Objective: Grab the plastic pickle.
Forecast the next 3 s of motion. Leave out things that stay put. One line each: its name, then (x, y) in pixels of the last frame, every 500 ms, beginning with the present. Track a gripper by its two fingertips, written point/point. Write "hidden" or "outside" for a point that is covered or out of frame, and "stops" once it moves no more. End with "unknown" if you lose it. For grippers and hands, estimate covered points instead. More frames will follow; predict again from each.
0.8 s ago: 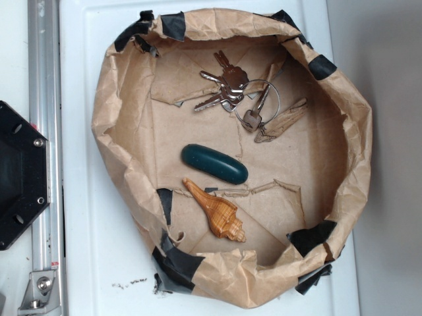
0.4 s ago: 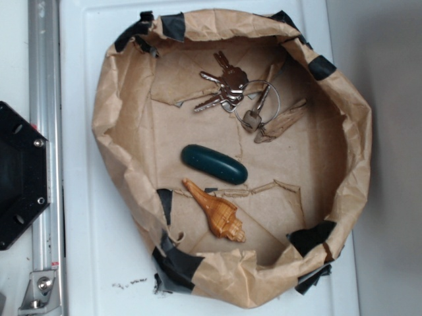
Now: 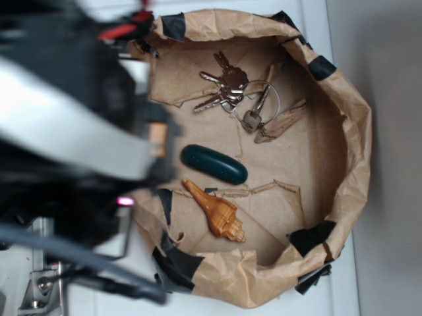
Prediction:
dark green plastic pickle: (214, 164) (214, 164) (214, 164) hidden hidden hidden (220, 156)
orange spiral seashell: (218, 213) (218, 213) (219, 214) (222, 217) (224, 220) (258, 223) (258, 223)
black robot gripper: (157, 139)/(69, 135) (204, 164)/(186, 126) (227, 181)/(249, 122) (214, 184)/(233, 129) (201, 188)/(216, 135) (237, 188)/(250, 143) (230, 188)/(249, 134)

